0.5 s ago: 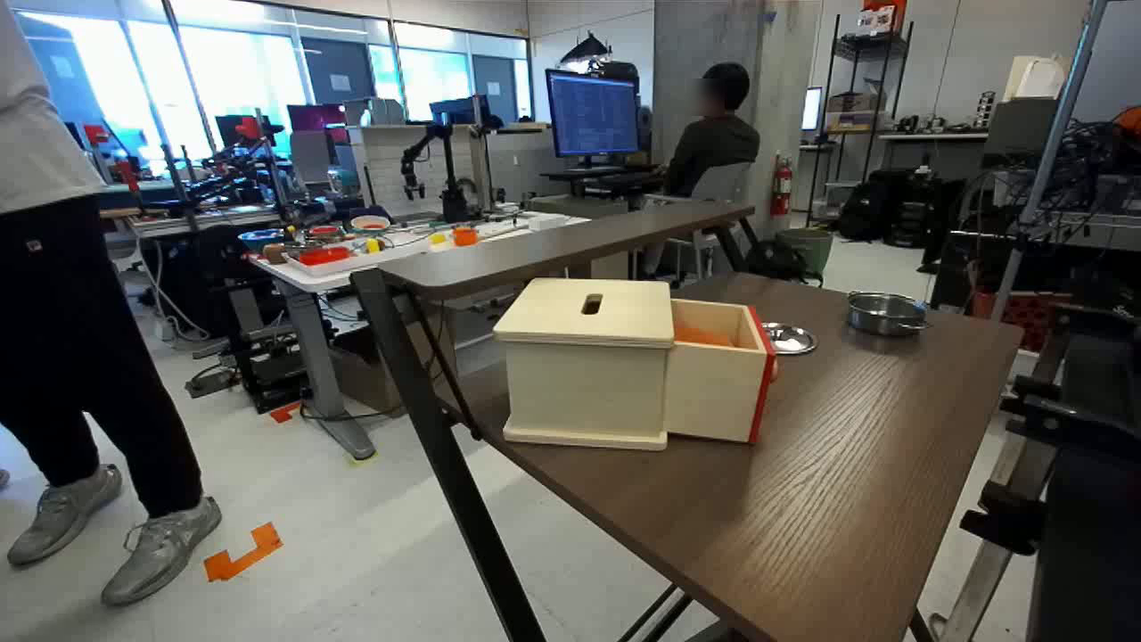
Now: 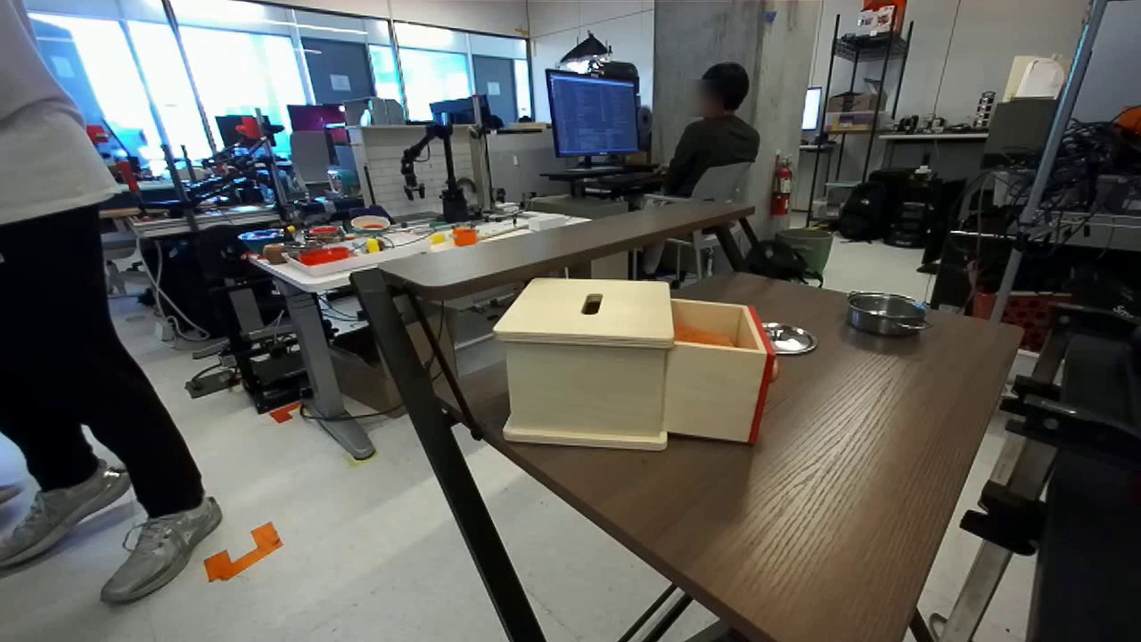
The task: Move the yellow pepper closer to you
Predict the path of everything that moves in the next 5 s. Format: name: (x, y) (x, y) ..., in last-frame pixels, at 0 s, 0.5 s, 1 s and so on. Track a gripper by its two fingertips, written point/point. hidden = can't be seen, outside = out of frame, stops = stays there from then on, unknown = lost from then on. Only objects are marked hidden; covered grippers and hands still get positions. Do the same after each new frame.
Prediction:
gripper: outside outside outside (1058, 31)/(1051, 43) (946, 136)/(911, 142) (873, 233)/(836, 247) (796, 279)/(755, 295) (745, 306)/(701, 321) (720, 325)/(689, 335) (713, 305)/(690, 312) (765, 249)/(744, 254)

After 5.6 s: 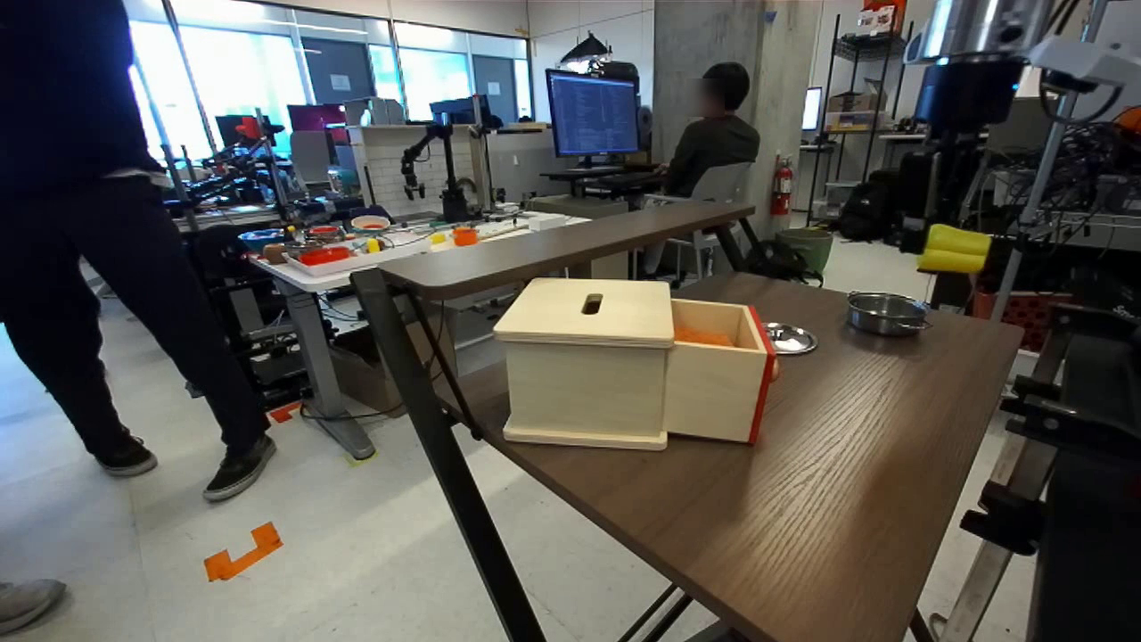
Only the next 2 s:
yellow pepper: (954, 250) (992, 288) (973, 330) (949, 353) (939, 355)
gripper: (930, 245)/(913, 252) (971, 280)/(954, 288) (949, 321)/(931, 330) (919, 345)/(899, 355) (898, 302)/(853, 309)

